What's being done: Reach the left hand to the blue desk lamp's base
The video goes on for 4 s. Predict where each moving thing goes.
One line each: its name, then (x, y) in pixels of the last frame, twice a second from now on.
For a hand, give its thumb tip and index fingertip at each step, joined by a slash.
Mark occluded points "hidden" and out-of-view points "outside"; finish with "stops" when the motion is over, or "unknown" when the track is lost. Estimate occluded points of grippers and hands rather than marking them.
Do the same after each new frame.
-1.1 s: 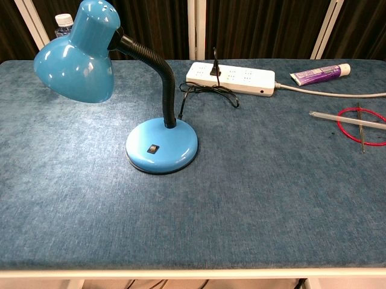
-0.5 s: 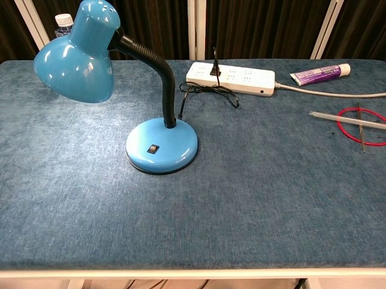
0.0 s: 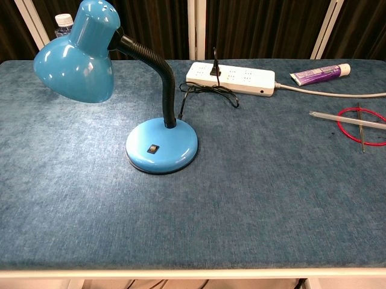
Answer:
left robot hand: outside (30, 182)/(65, 133) (86, 183)/(117, 141) (114, 183)/(142, 144) (126, 182)/(153, 146) (126, 183)/(155, 148) (114, 176)/(142, 140) (95, 164)/(123, 126) outside

